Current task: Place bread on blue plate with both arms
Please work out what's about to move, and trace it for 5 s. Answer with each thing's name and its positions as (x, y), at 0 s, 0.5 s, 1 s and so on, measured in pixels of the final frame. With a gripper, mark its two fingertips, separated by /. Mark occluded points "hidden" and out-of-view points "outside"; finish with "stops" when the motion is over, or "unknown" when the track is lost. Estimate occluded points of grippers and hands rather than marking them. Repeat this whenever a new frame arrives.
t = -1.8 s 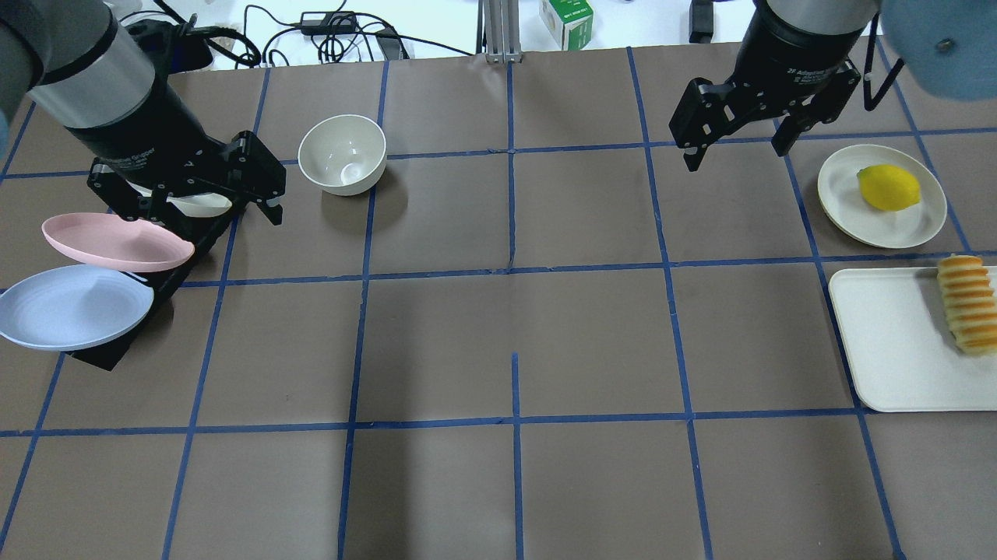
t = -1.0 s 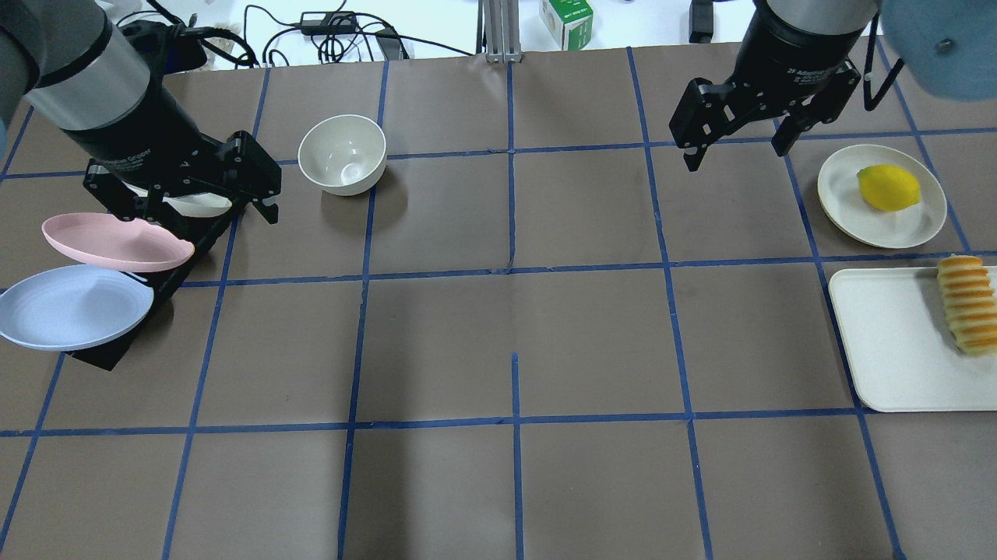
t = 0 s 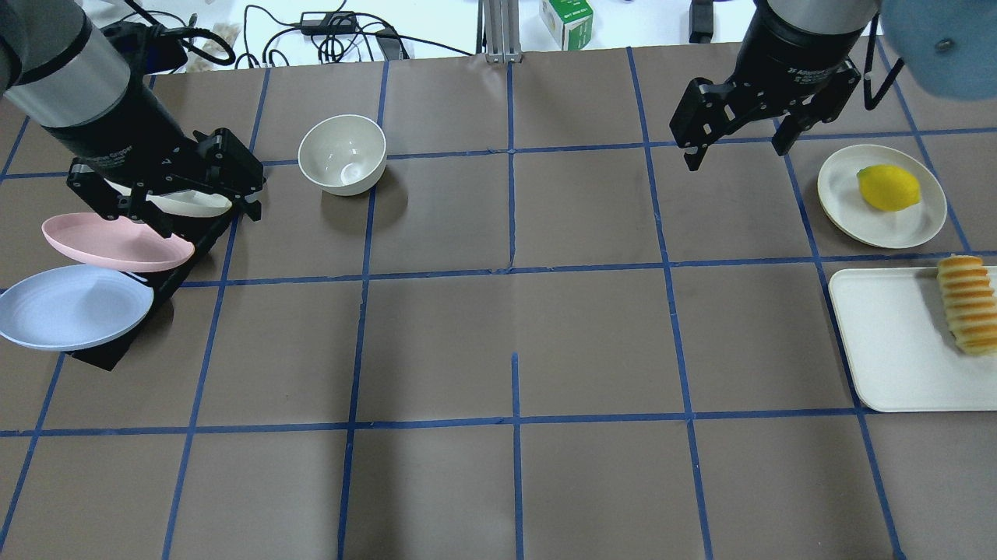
blue plate: (73, 306) (73, 306) (73, 306) (73, 306) (73, 306) (73, 306) (73, 306) (73, 306) (73, 306) (69, 307) (48, 308)
striped bread loaf: (969, 303) (969, 303) (969, 303) (969, 303) (969, 303) (969, 303) (969, 303) (969, 303) (969, 303) (968, 298) (962, 272)
robot's left gripper: (177, 236)/(257, 219) (99, 235)/(181, 214) outside/(65, 213) outside outside outside outside/(25, 289) (8, 326)/(50, 299) (18, 325)/(52, 304) (33, 315)/(34, 314) (4, 312)/(5, 312)
robot's right gripper: (692, 164)/(774, 150) (692, 164)/(774, 150) (696, 164)/(777, 150) (703, 163)/(784, 148) (799, 172)/(877, 159) (919, 241)/(989, 234) (961, 302)/outside (966, 310)/outside (961, 310)/outside (979, 304)/outside (994, 265)/outside

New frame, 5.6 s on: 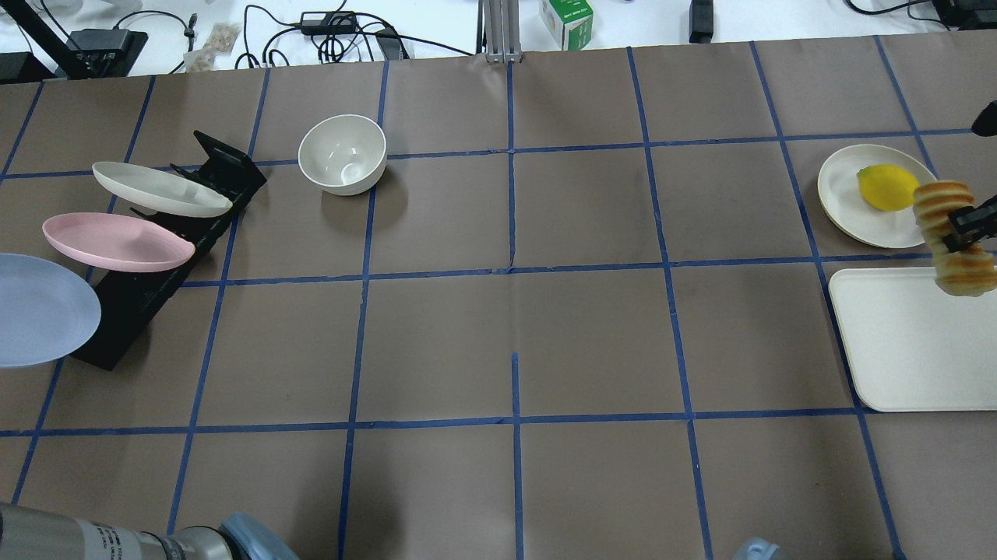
blue plate: (22, 310) (7, 314) (65, 262) (204, 197) (354, 177) (447, 202) (496, 224) (518, 237) (528, 243) stops
striped bread loaf: (955, 238) (942, 215) (892, 196) (831, 188) (793, 191) (765, 196) (744, 200) (732, 203) (691, 209) (626, 220) (565, 230)
robot's left gripper: outside outside outside (152, 188)/(153, 187) (309, 182)/(310, 182) (406, 214)/(407, 214) (457, 232)/(457, 231) (479, 243)/(481, 241) (455, 248)/(482, 226) (361, 225)/(409, 196) (241, 191)/(306, 170)
robot's right gripper: (958, 243)/(966, 241) (951, 220)/(958, 218) (903, 194)/(911, 193) (813, 192)/(821, 192) (794, 195)/(801, 195) (765, 201)/(772, 201) (735, 204)/(742, 204) (730, 206)/(737, 206) (716, 208)/(724, 208) (643, 218)/(650, 219) (563, 213)/(570, 213)

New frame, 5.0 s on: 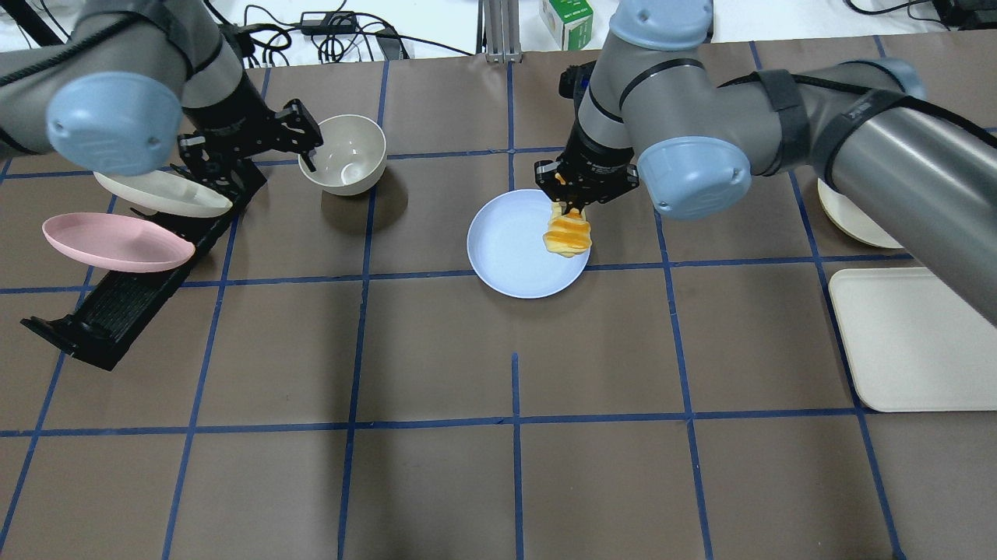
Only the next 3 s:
striped bread loaf: (567, 229) (540, 244) (544, 255) stops
robot's left gripper: (251, 193)/(314, 172) (188, 194)/(265, 174) (206, 206)/(284, 190) (207, 242)/(286, 232) (187, 239)/(269, 231) (195, 234)/(275, 224) (196, 235)/(276, 225)
robot's right gripper: (568, 213)/(575, 213) (538, 227)/(544, 227) (533, 243)/(551, 244) (532, 213)/(589, 217) (596, 177)/(668, 181) (654, 157)/(739, 163) (650, 127)/(733, 124)

